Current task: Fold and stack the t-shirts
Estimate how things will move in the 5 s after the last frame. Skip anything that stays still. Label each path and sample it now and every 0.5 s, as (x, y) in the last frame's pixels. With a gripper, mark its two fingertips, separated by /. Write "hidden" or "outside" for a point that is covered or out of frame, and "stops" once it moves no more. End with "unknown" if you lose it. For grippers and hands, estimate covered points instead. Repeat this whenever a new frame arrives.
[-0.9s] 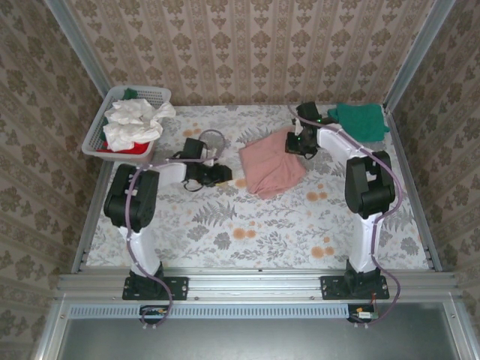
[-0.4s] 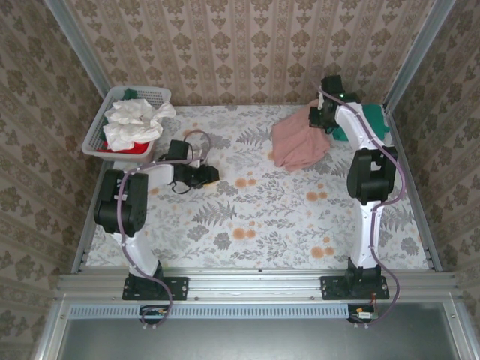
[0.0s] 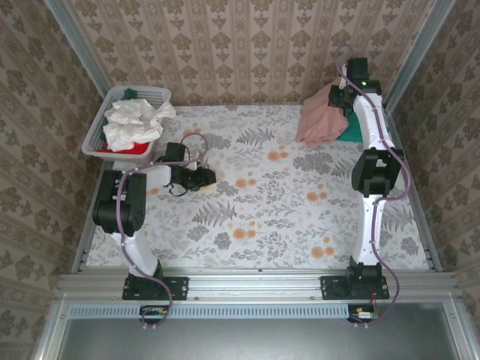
pink t-shirt: (323, 115) (359, 111) (373, 121) (375, 123) stops
robot's left gripper: (211, 185)/(216, 182) (208, 189)/(214, 186) (207, 191)/(212, 188) (205, 193)/(211, 190) (204, 193)/(210, 190) (203, 192)/(209, 190) stops
robot's right gripper: (334, 101)/(336, 101) (379, 94)/(381, 95) (391, 113)/(394, 115) (382, 122)/(400, 131) (371, 130)/(388, 142) (351, 98)/(367, 110) (352, 117)/(365, 123) (355, 124)/(358, 125) (353, 106)/(354, 106) (371, 118)/(372, 118) (356, 122)/(371, 125)

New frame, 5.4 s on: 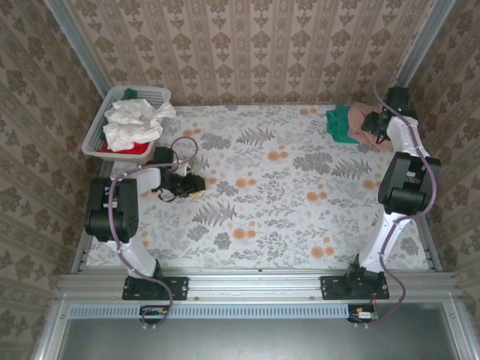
pink t-shirt: (377, 125) (376, 125) (375, 125) (376, 125) (374, 125) (369, 126) (367, 128) stops
robot's left gripper: (200, 192)/(206, 189) (201, 192)/(206, 189) (201, 192)/(206, 189) (201, 191)/(206, 189) (201, 191)/(206, 189) (201, 191)/(206, 189) (202, 191)/(206, 189) (202, 191)/(206, 189) (200, 189)/(206, 186) (159, 159)/(184, 156) (138, 187)/(164, 184)
robot's right gripper: (367, 127)/(381, 132) (359, 134)/(374, 135) (358, 136)/(371, 135) (360, 136)/(365, 136) (360, 122)/(361, 122) (372, 134)/(373, 134) (350, 137)/(364, 134) (350, 126)/(360, 126) (349, 125)/(373, 130) (341, 155)/(367, 159) (328, 169)/(354, 171)

